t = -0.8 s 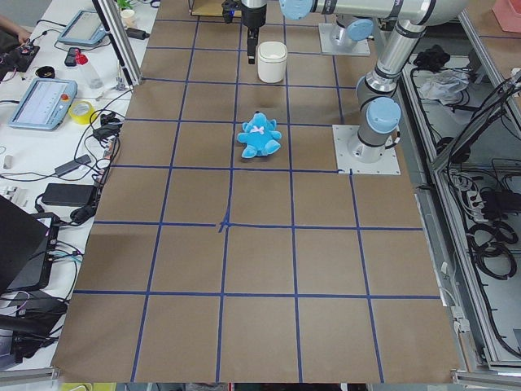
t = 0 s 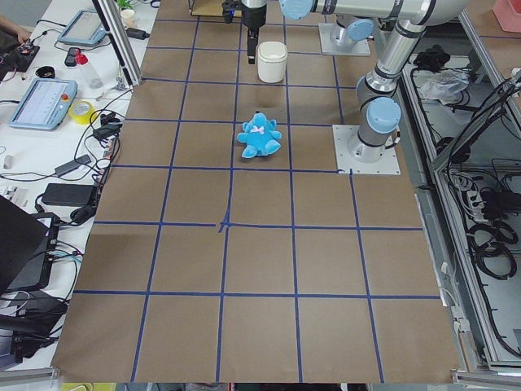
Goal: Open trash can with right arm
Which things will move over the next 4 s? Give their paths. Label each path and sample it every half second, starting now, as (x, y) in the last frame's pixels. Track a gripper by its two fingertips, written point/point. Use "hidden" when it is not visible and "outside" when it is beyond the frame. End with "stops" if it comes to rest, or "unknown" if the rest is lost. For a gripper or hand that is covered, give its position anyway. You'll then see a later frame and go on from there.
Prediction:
right gripper: outside outside outside outside (273, 31)/(273, 29) (273, 42)/(273, 41) (271, 43)/(271, 41) (269, 37)/(269, 35) outside

